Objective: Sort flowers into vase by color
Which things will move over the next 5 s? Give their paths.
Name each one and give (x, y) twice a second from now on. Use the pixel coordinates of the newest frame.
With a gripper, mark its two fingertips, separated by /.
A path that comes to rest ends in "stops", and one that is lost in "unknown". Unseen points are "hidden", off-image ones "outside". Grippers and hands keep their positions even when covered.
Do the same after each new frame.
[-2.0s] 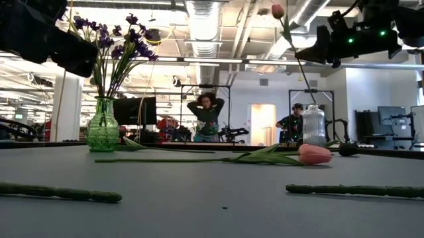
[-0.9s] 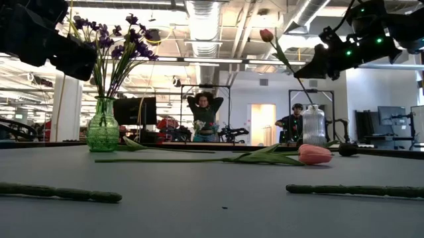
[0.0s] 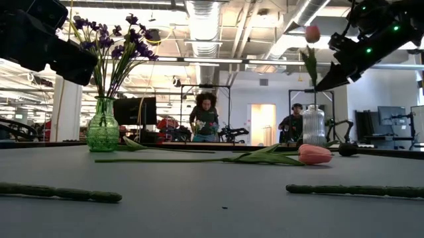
pink tulip: (232, 158) (232, 158) (232, 158) (232, 158) (232, 158) (232, 158) (232, 158) (232, 158) (230, 158) (264, 118) (311, 67)
robot's left gripper: (95, 61)/(79, 52) (95, 60)/(79, 51) (97, 50)/(81, 42) (96, 46)/(79, 38) (98, 34)/(81, 28) (98, 30)/(81, 23) stops
robot's right gripper: (313, 89)/(315, 90) (322, 79)/(323, 82) (312, 69)/(308, 78) (315, 90)/(310, 101) (266, 109)/(261, 116) (199, 137)/(200, 135) (208, 149)/(209, 146) (209, 156)/(210, 153) (213, 172)/(213, 169) (240, 125)/(240, 125) (293, 72)/(292, 72)

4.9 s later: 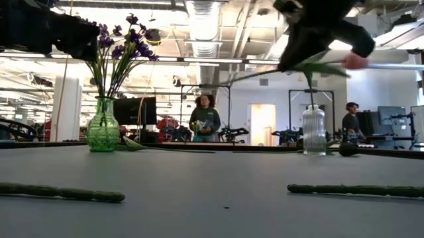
pink tulip: (299, 67) (355, 65) (350, 58) (355, 46) (358, 41) (353, 42) (350, 42) (349, 43) (343, 52) (339, 62) (334, 72)
robot's left gripper: (97, 30)/(80, 23) (97, 30)/(80, 23) (101, 33)/(86, 26) (105, 24)/(91, 14) (110, 25)/(98, 16) (110, 25)/(98, 16) (110, 26)/(98, 16) (110, 26)/(98, 16) (110, 27)/(98, 17) (109, 29)/(98, 20) (109, 31)/(97, 22)
robot's right gripper: (279, 71)/(279, 70) (336, 80)/(335, 80) (336, 68)/(335, 68) (344, 53)/(344, 52) (348, 47)/(348, 46) (340, 49)/(339, 49) (337, 48)/(337, 48) (340, 51)/(340, 51) (328, 56)/(326, 56) (330, 67)/(329, 67) (325, 81)/(324, 80)

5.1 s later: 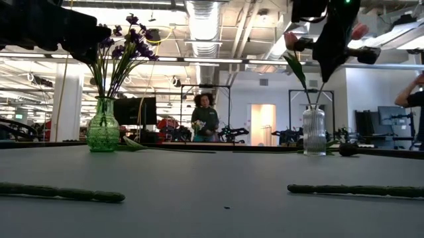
robot's left gripper: (109, 31)/(97, 22) (109, 35)/(97, 26) (109, 36)/(96, 27) (108, 37)/(96, 28) (106, 39)/(93, 29) (76, 15)/outside outside (150, 43)/(134, 40) (143, 101)/(134, 103) (140, 103)/(131, 104) (139, 104)/(129, 105)
robot's right gripper: (325, 82)/(323, 82) (321, 86)/(316, 85) (325, 92)/(310, 86) (336, 90)/(319, 87) (353, 70)/(335, 76) outside/(327, 12) (380, 9)/(342, 34) (295, 102)/(278, 105) (156, 121)/(166, 119) (163, 134)/(171, 132) (181, 143)/(188, 142)

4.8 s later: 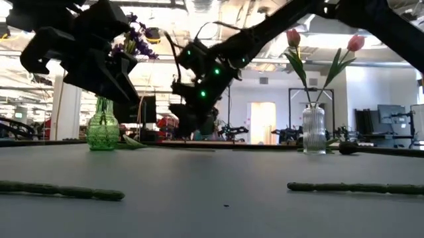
robot's left gripper: (139, 104)/(129, 105) (139, 104)/(129, 105) (139, 103)/(130, 103) (148, 85)/(139, 81) (193, 100)/(190, 102) (211, 120)/(212, 125) (202, 124)/(203, 128) (193, 127)/(194, 131) (189, 132)/(190, 136) (187, 137)/(188, 139) (183, 145)/(184, 148)
robot's right gripper: (176, 139)/(182, 137) (181, 143)/(188, 142) (173, 128)/(178, 127) (234, 96)/(229, 99) (293, 56)/(279, 60) (296, 55)/(285, 59) (290, 56)/(279, 59) (289, 86)/(278, 84) (280, 83)/(270, 80) (281, 84)/(269, 80) (283, 86)/(271, 82)

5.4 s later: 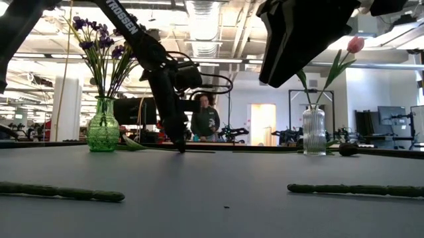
dark purple tulip: (151, 147) (152, 148) (158, 147) (172, 130) (185, 113) (190, 91) (194, 70) (194, 51) (185, 37) (185, 25) (202, 16)
robot's left gripper: (181, 151)/(182, 152) (182, 152)/(182, 153) (190, 153)/(190, 153) (218, 136)/(217, 136) (218, 105)/(218, 105) (217, 76)/(217, 76) (222, 49)/(222, 49) (220, 48)/(220, 48) (220, 47)/(220, 47) (225, 33)/(217, 47) outside
robot's right gripper: (275, 87)/(265, 83) (275, 87)/(265, 83) (277, 86)/(266, 82) (280, 58)/(271, 54) (303, 44)/(299, 50) (274, 28)/(277, 41) (240, 36)/(245, 53) (226, 40)/(231, 54) (230, 51)/(230, 52) (233, 51)/(234, 52) (250, 42)/(250, 43)

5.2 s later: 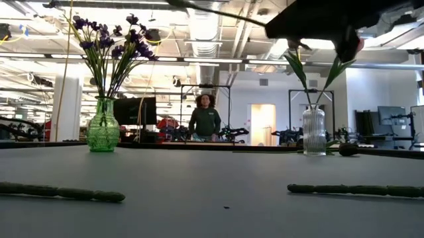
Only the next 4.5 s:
dark purple tulip: (211, 11) (232, 1) hidden hidden (204, 0) (208, 0) (209, 0) (209, 0) (207, 0) (205, 0)
robot's right gripper: (265, 31)/(265, 32) outside outside outside outside outside outside outside outside outside/(195, 5)

